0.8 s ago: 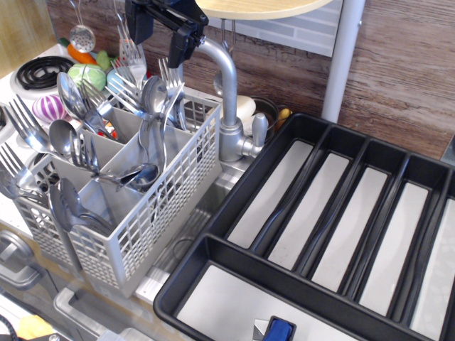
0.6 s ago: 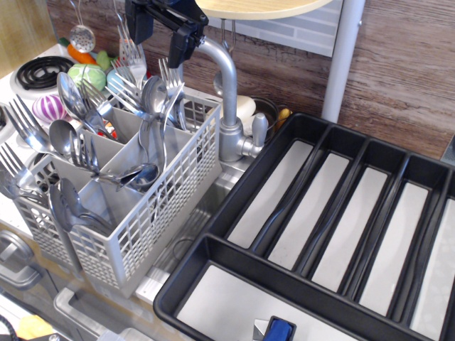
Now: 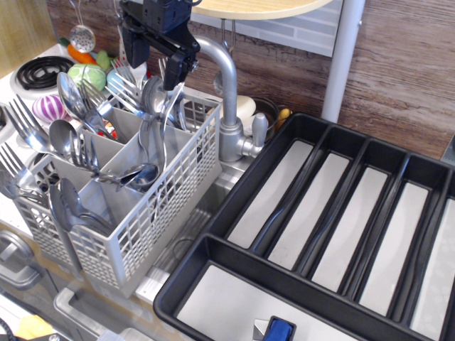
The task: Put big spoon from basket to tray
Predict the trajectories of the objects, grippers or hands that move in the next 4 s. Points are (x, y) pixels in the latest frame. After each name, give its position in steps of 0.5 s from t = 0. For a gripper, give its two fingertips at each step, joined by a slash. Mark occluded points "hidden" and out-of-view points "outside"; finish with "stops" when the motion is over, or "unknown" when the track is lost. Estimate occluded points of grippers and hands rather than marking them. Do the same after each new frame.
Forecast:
big metal spoon: (160, 117) (160, 114) (160, 99) (161, 85) (179, 73) (201, 63) (241, 78) (299, 130) (324, 177)
black robot gripper: (136, 65)/(169, 89) (131, 74)/(160, 93) (134, 62)/(154, 74) (138, 51)/(148, 55) outside outside outside (266, 83)/(282, 86) (308, 137)/(323, 140)

